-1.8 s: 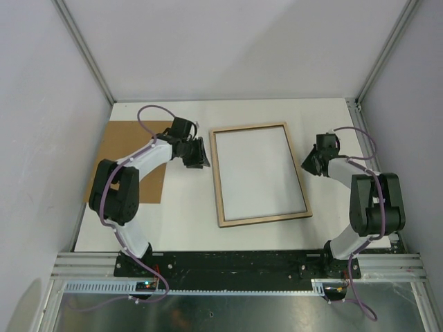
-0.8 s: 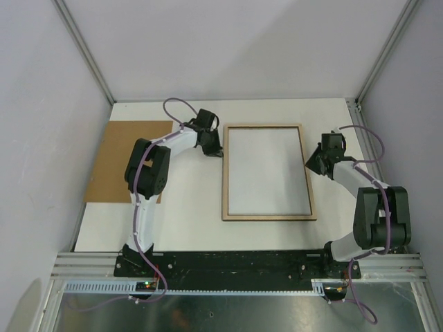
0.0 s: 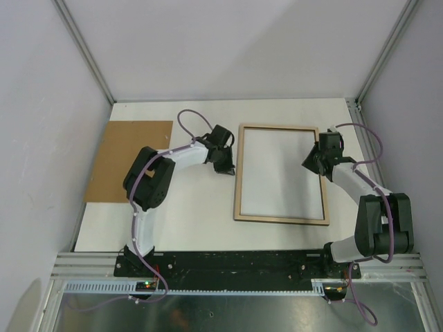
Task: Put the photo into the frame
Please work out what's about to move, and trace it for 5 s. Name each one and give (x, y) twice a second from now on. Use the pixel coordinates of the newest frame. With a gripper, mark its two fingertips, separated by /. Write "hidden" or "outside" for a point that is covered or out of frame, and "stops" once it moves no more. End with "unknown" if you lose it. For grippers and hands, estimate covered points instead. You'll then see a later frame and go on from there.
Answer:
brown backing board: (132, 161) (132, 161) (132, 161) (132, 161) (132, 161) (132, 161) (132, 161) (132, 162) (137, 164) (148, 166) (158, 168)
robot's left gripper: (233, 173)/(233, 173) (174, 150)/(182, 146) (158, 141)/(164, 137) (161, 135)/(166, 132) (164, 135)/(168, 133) (164, 136)/(167, 134) (165, 137)/(167, 135) (166, 136)/(166, 136) (175, 143)/(175, 143) (191, 152)/(191, 152) (201, 155)/(201, 155)
robot's right gripper: (303, 163)/(306, 165) (282, 164)/(286, 166) (272, 165)/(277, 166) (271, 167)/(275, 168) (270, 167)/(274, 169) (269, 168)/(274, 169) (269, 168)/(273, 169) (268, 168)/(273, 170) (261, 170)/(266, 171) (250, 167)/(254, 168) (237, 165)/(242, 166)

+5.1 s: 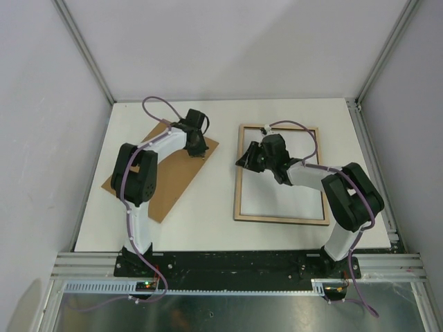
brown backing board: (161, 168) (172, 169) (186, 168) (200, 171) (202, 173) (202, 173) (201, 172) (200, 172) (197, 168) (216, 153) (219, 153)
robot's left gripper: (203, 155)/(203, 155) (215, 159)/(215, 159) (230, 156)/(230, 156) (249, 166)/(249, 166) (252, 167)/(255, 167) (210, 150)/(216, 148) (208, 152)/(213, 150) (206, 150)/(211, 148) (201, 145)/(210, 142) (180, 102)/(194, 97) (198, 113)/(205, 112)
robot's right gripper: (237, 163)/(241, 165) (247, 159)/(251, 161) (260, 152)/(264, 154) (264, 159)/(269, 161) (264, 159)/(272, 163) (253, 161)/(260, 166) (250, 160)/(256, 165) (246, 159)/(251, 164) (246, 156)/(246, 156) (264, 138)/(264, 138) (266, 141)/(266, 141)

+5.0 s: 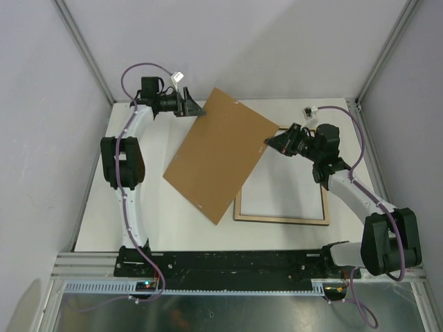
wooden picture frame: (280, 173) (283, 173) (287, 172) stops
brown backing board: (219, 153) (222, 155) (228, 155) (232, 151) (228, 140) (224, 129) (228, 128) (231, 126) (242, 125) (302, 120) (311, 120)
robot's left gripper: (199, 114)/(206, 113) (204, 126)/(205, 126) (205, 138)/(205, 138) (210, 128)/(210, 128) (208, 114)/(208, 114) (196, 107)/(196, 107) (194, 106)/(194, 106) (194, 106)/(194, 106) (169, 97)/(169, 89) (194, 118)/(200, 112) (233, 165)/(242, 163)
robot's right gripper: (266, 141)/(266, 141) (271, 137)/(271, 137) (275, 130)/(275, 130) (270, 126)/(271, 129) (260, 125)/(259, 131) (254, 128)/(253, 134) (251, 131)/(250, 134) (251, 134)/(251, 134) (269, 127)/(269, 127) (317, 129)/(317, 129) (329, 126)/(329, 126)

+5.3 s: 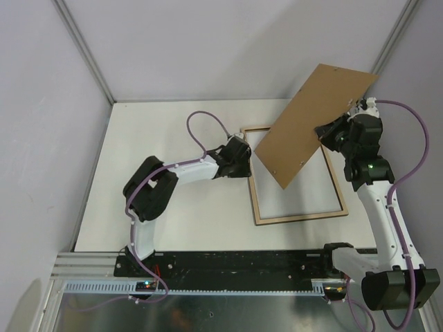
wooden picture frame: (290, 172) (290, 172) (267, 172) (243, 173) (232, 177) (228, 178) stops
brown backing board: (311, 121) (314, 120) (295, 125) (272, 133) (251, 146) (242, 156) (235, 161) (232, 166) (230, 170) stops
robot's left gripper: (241, 174)/(250, 173) (245, 176)/(253, 175) (231, 170)/(231, 170) (202, 173)/(202, 173) (189, 179)/(189, 179) (180, 178)/(190, 177) (175, 168)/(177, 167) (178, 170)/(178, 170) (182, 171)/(182, 171) stops
robot's right gripper: (318, 129)/(318, 129) (319, 128)/(319, 128) (312, 130)/(312, 130) (281, 133)/(281, 133) (268, 141)/(268, 141) (262, 154)/(262, 154) (255, 155)/(255, 155) (252, 158)/(252, 158) (249, 162)/(249, 162) stops

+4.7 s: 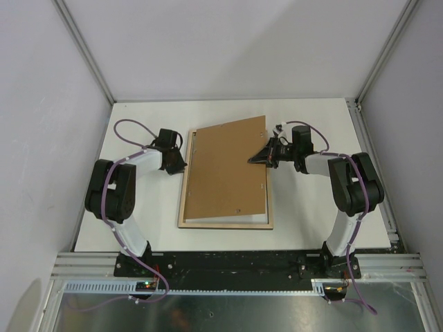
brown backing board: (228, 170) (228, 171) (228, 172) (227, 174) (227, 175) (229, 177) (229, 178) (230, 179) stops
robot's left gripper: (184, 171)/(184, 171) (184, 170)/(184, 170) (185, 170)/(185, 170) (185, 169)/(185, 169) (185, 169)/(185, 169) (186, 168)/(186, 168) (187, 168)/(187, 168) (188, 168)/(188, 168) (187, 172)/(189, 171) (190, 186)/(195, 184) (185, 189)/(189, 188)
robot's right gripper: (248, 161)/(248, 161) (249, 163)/(249, 163) (249, 165)/(249, 165) (247, 165)/(247, 165) (248, 167)/(248, 167) (250, 168)/(254, 172) (259, 166)/(266, 171) (268, 162)/(279, 166) (265, 183)/(279, 184) (269, 193)/(285, 193) (267, 198)/(281, 198)

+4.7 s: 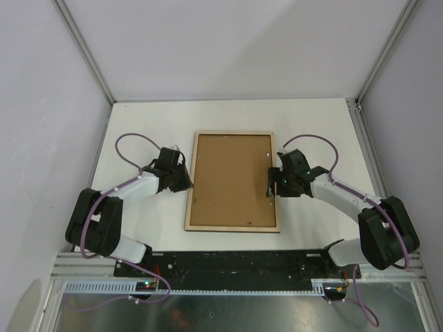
robot's left gripper: (188, 187)/(192, 186) (185, 189)/(189, 188) (186, 189)/(189, 187) (186, 189)/(189, 187) (186, 189)/(189, 187) (186, 188)/(189, 187) (187, 189)/(191, 187) (188, 192)/(198, 189) (188, 197)/(198, 195) stops
robot's right gripper: (268, 195)/(283, 195) (266, 200)/(280, 199) (268, 203)/(280, 203) (270, 204)/(281, 204) (269, 202)/(278, 201) (273, 201)/(277, 200) (273, 200)/(278, 200) (275, 199)/(278, 199) stops

